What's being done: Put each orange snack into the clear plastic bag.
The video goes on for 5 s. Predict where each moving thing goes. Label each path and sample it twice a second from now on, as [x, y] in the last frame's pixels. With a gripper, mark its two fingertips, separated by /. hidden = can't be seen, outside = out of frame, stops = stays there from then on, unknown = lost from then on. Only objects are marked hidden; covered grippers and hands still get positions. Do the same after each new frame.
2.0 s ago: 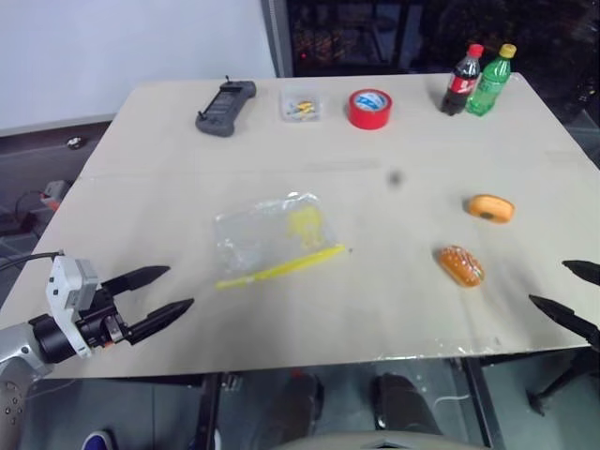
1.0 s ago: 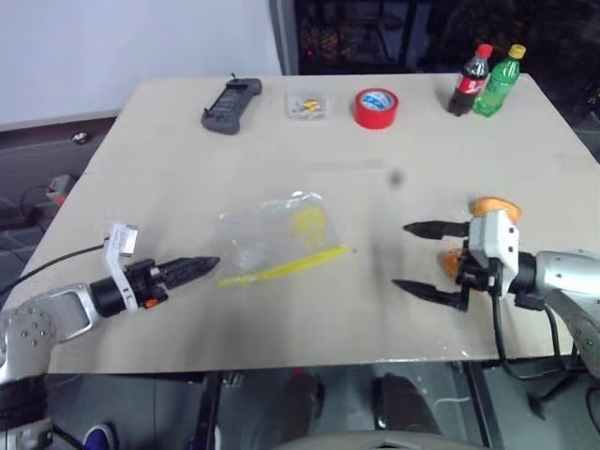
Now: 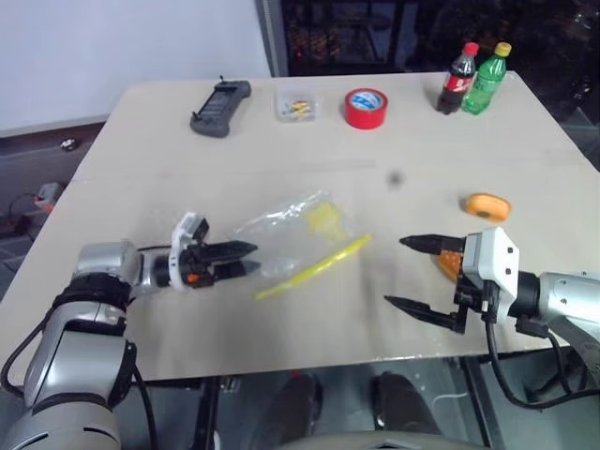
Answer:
clear plastic bag with yellow zipper: [295, 242] [324, 239] [335, 223] [329, 198] [316, 188] [320, 178] [333, 166] [328, 165] [323, 164] [317, 163] [316, 164]
orange bun with sprinkles: [461, 266] [461, 266] hidden [461, 266] [462, 264] [462, 259] [459, 257] [457, 255] [455, 254] [455, 253] hidden
plain orange bun: [491, 208] [491, 208] [491, 208] [491, 208] [487, 208] [481, 208] hidden hidden [471, 199] stops
left gripper: [261, 265]/[259, 247] [302, 256]/[304, 251] [315, 228]/[317, 226] [312, 199]/[314, 196] [302, 190]/[304, 186] [288, 188]/[296, 191] [283, 181]/[304, 195] [296, 179]/[317, 194] [308, 177]/[331, 193] [313, 176]/[327, 185] [306, 174]/[313, 179]
right gripper: [398, 241]/[383, 297] [395, 236]/[380, 292] [396, 225]/[376, 273] [381, 202]/[359, 240] [357, 182]/[345, 207] [359, 165]/[357, 171] [361, 150]/[359, 154] [353, 150]/[351, 154] [345, 150]/[343, 154] [340, 152]/[338, 156] [329, 159]/[329, 162]

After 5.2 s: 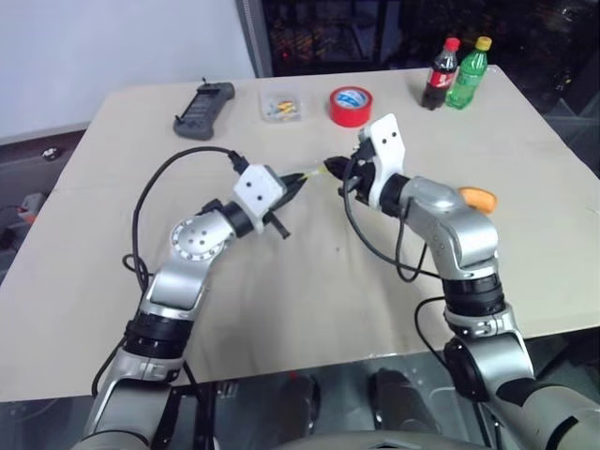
clear plastic bag with yellow zipper: [316, 164] [314, 165] [310, 171] [307, 190] [311, 182] [315, 176] [318, 177] [322, 179] [322, 187] [313, 200] [317, 192]
orange bun with sprinkles: hidden hidden hidden hidden hidden [469, 252] [468, 251] [436, 233] [377, 204] [346, 199] [351, 189]
plain orange bun: [471, 199] [471, 199] [471, 199] [471, 199] hidden hidden [484, 205] stops
left gripper: [304, 173]/[307, 177] [302, 176]/[305, 180] [302, 185]/[305, 188] [296, 200]/[299, 204] [294, 195]/[297, 198] [295, 189]/[298, 193] [298, 189]/[301, 193] [301, 190]/[304, 194] [306, 200]/[309, 204] [307, 221]/[310, 225] [306, 213]/[308, 217]
right gripper: [324, 161]/[325, 164] [323, 165]/[324, 169] [323, 169]/[324, 174] [337, 180]/[332, 213] [394, 183]/[378, 219] [446, 198]/[424, 228] [468, 233]/[453, 249] [445, 229]/[432, 239] [386, 200]/[373, 211] [356, 196]/[346, 207] [362, 186]/[349, 200]

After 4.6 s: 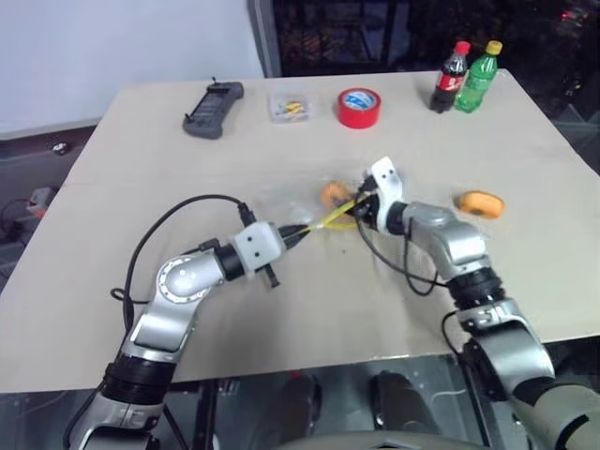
clear plastic bag with yellow zipper: [312, 202] [318, 190] [319, 188] [316, 194] [320, 189] [320, 189] [315, 191] [306, 195] [299, 199] [300, 197] [306, 194]
orange bun with sprinkles: [338, 198] [354, 187] [355, 186] [341, 194] [339, 194] [339, 195] [335, 196] [328, 197] [322, 198] stops
plain orange bun: [481, 204] [479, 203] [478, 202] [480, 204] [483, 204] [483, 198] [446, 196] [370, 204] [313, 207] [297, 205] [296, 203]
left gripper: [307, 225]/[310, 230] [305, 210]/[308, 214] [306, 209]/[309, 213] [304, 215]/[307, 218] [295, 201]/[298, 205] [296, 201]/[299, 205] [296, 205]/[298, 208] [296, 214]/[299, 218] [294, 223]/[297, 227] [286, 218]/[289, 222] [279, 207]/[283, 210]
right gripper: [350, 196]/[340, 207] [365, 184]/[351, 198] [365, 180]/[350, 196] [362, 181]/[344, 204] [422, 175]/[398, 208] [472, 189]/[456, 205] [455, 197]/[443, 204] [378, 203]/[366, 211] [322, 206]/[312, 216] [331, 199]/[322, 214] [365, 192]/[359, 214]

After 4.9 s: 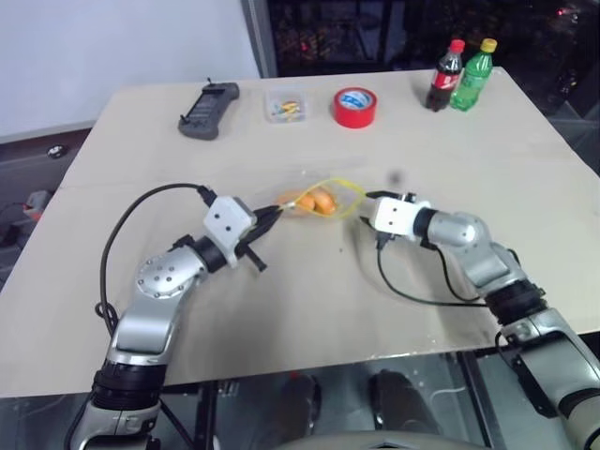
clear plastic bag with yellow zipper: [307, 194] [303, 193] [301, 193] [307, 190] [311, 172] [312, 176] [304, 180] [302, 181] [340, 152] [343, 173] [339, 196]
orange bun with sprinkles: [322, 200] [321, 199] [321, 199] [324, 191] [319, 180] [323, 183] [319, 186] [321, 183] [364, 153] [367, 179] [361, 203]
plain orange bun: [296, 202] [295, 204] [294, 205] [298, 201] [293, 175] [295, 179] [290, 185] [291, 184] [336, 159] [342, 179] [338, 200]
left gripper: [279, 205]/[283, 209] [277, 211]/[280, 215] [277, 215]/[279, 219] [275, 203]/[278, 207] [278, 152]/[282, 156] [274, 164]/[278, 168] [265, 176]/[269, 180] [263, 173]/[266, 177] [292, 134]/[296, 139] [304, 166]/[308, 170] [309, 198]/[312, 202]
right gripper: [365, 195]/[359, 217] [364, 181]/[358, 203] [360, 175]/[356, 198] [362, 169]/[361, 178] [413, 147]/[411, 151] [380, 169]/[369, 185] [356, 170]/[346, 189] [354, 168]/[351, 175] [402, 121]/[400, 126] [370, 147]/[365, 172] [330, 182]/[324, 211]

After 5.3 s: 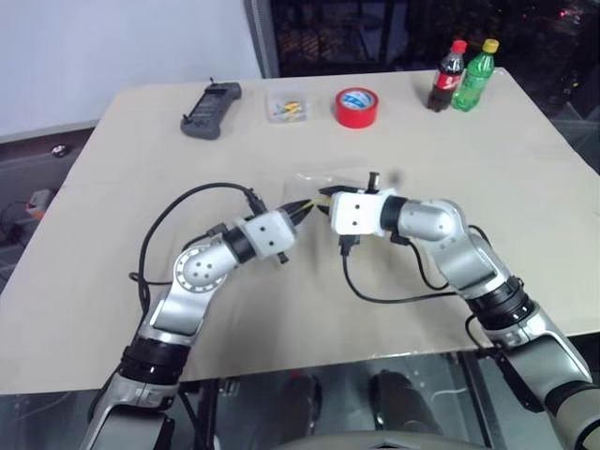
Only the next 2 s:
clear plastic bag with yellow zipper: [339, 197] [339, 196] [337, 185] [339, 157] [347, 210]
orange bun with sprinkles: hidden hidden hidden [364, 170] [365, 206]
plain orange bun: [338, 201] [338, 200] [334, 193] [336, 174] [338, 204]
left gripper: [311, 200]/[314, 203] [310, 198]/[314, 202] [298, 170]/[302, 174] [290, 123]/[293, 127] [297, 233]/[303, 242]
right gripper: [318, 191]/[316, 206] [319, 195]/[319, 202] [362, 168]/[361, 175] [403, 120]/[401, 127] [415, 217]/[412, 233]

